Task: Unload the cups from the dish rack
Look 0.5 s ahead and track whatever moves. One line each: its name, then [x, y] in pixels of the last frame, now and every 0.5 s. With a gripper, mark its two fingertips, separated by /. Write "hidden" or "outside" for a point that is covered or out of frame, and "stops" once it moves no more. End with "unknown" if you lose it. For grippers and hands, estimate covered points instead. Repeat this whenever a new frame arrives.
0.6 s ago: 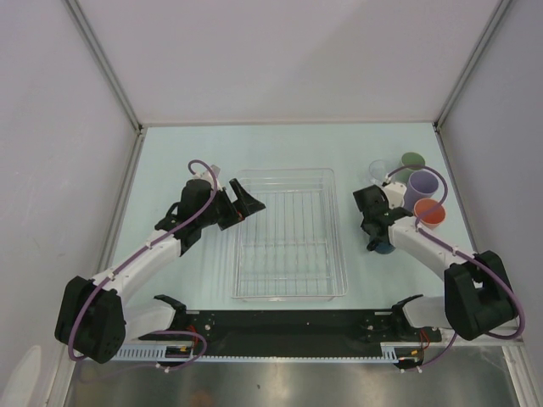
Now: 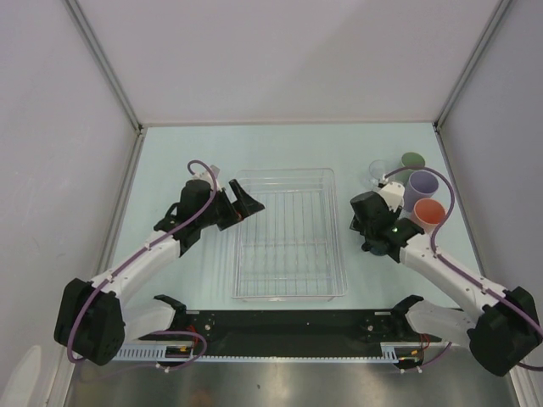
robot's left gripper: [243, 217]/[262, 207] [224, 208]/[250, 202]
robot's right gripper: [360, 219]/[379, 225] [328, 208]/[353, 208]

